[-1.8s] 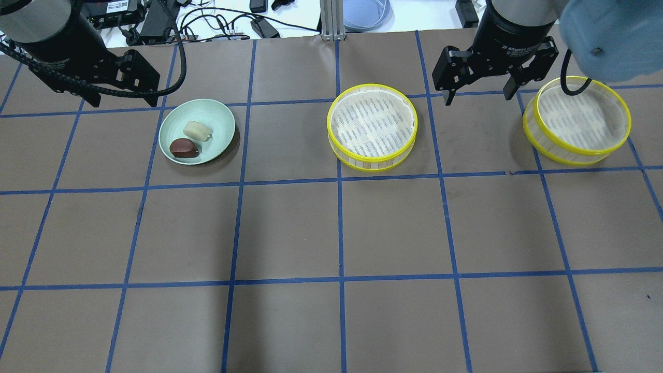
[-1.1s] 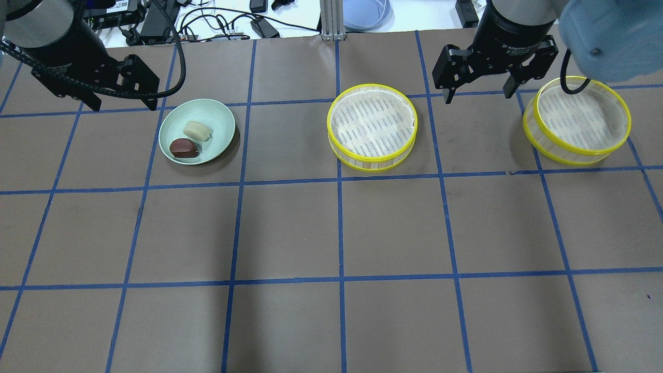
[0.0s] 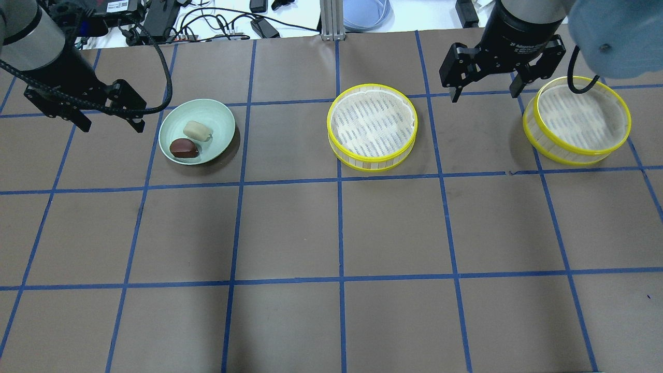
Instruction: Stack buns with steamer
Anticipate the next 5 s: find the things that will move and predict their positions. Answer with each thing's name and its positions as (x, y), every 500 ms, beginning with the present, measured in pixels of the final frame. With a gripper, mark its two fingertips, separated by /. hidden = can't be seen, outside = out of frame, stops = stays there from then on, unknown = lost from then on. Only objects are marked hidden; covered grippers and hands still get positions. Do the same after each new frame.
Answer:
white bun: (198, 131) (198, 131) (198, 131) (197, 130) (196, 128) (194, 126) (201, 101) (247, 70) (316, 85) (354, 115) (364, 132)
robot's left gripper: (89, 127)/(139, 127) (108, 110)/(152, 116) (139, 111)/(174, 121) (172, 112)/(201, 122) (182, 122)/(209, 132) (189, 124)/(205, 130) (192, 98)/(199, 100) (239, 59)/(244, 58) (320, 71)/(325, 69) (356, 115)/(360, 113) (352, 117)/(376, 102)
robot's right gripper: (455, 98)/(510, 94) (457, 97)/(512, 94) (466, 92)/(520, 90) (490, 80)/(542, 81) (527, 74)/(574, 75) (562, 71)/(605, 65) (602, 83)/(639, 74) (612, 103)/(646, 98) (610, 116)/(639, 112) (621, 119)/(626, 118) (630, 115)/(633, 115)

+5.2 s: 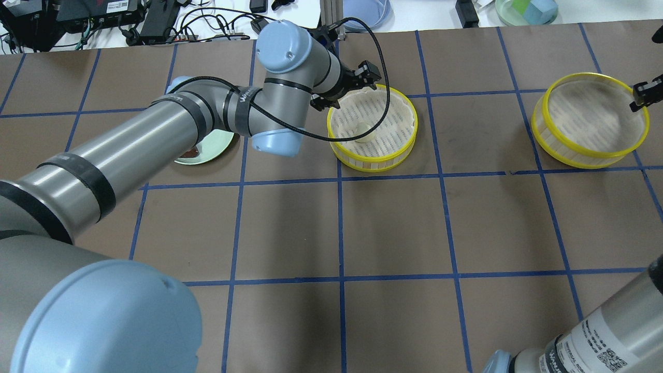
brown bun: (184, 148) (184, 148) (184, 148) (184, 148) (184, 148) (184, 148) (185, 149) (178, 132) (179, 106) (220, 83) (273, 61)
yellow-rimmed steamer tray: (589, 120) (543, 97) (452, 90) (390, 98) (375, 105) (374, 111) stops
robot's left gripper: (337, 101)/(370, 84) (253, 77)/(289, 64) (165, 113)/(202, 114) (157, 130)/(192, 134) (165, 131)/(198, 136) (172, 141)/(203, 145) (179, 146)/(198, 148) (179, 130)/(187, 130) (177, 102)/(184, 101) (208, 67)/(213, 65) (270, 48)/(275, 44)
robot's right gripper: (634, 107)/(638, 106) (593, 86)/(596, 86) (499, 83)/(503, 83) (435, 97)/(439, 98) (421, 105)/(425, 106) (420, 113)/(424, 113) (420, 116)/(423, 116) (420, 116)/(423, 117) (417, 114)/(426, 115) (408, 106)/(440, 110) (422, 103)/(469, 105)

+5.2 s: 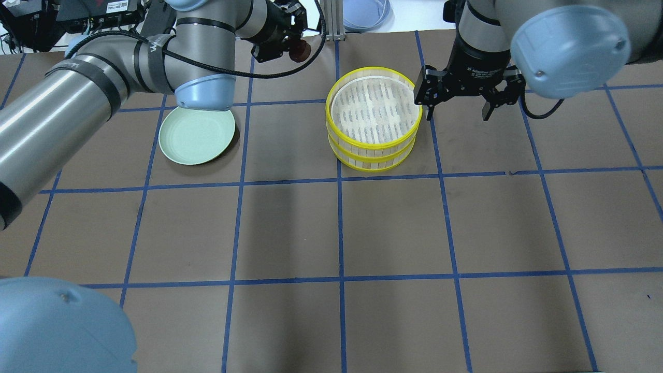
brown bun: (298, 50) (334, 70) (364, 85) (383, 87) (391, 87) stops
robot's left gripper: (297, 45)/(302, 40) (340, 65)/(344, 61) (357, 81)/(362, 75) (344, 79)/(371, 52) (277, 64)/(311, 44) (199, 71)/(239, 62) (159, 89)/(205, 90) (139, 122)/(188, 126) (124, 131)/(176, 137) stops
robot's right gripper: (431, 116)/(482, 117) (439, 132)/(498, 133) (441, 135)/(500, 136) (440, 137)/(498, 138) (440, 137)/(499, 138) (440, 135)/(499, 137) (441, 134)/(499, 136) (439, 125)/(497, 126) (438, 119)/(496, 118) stops

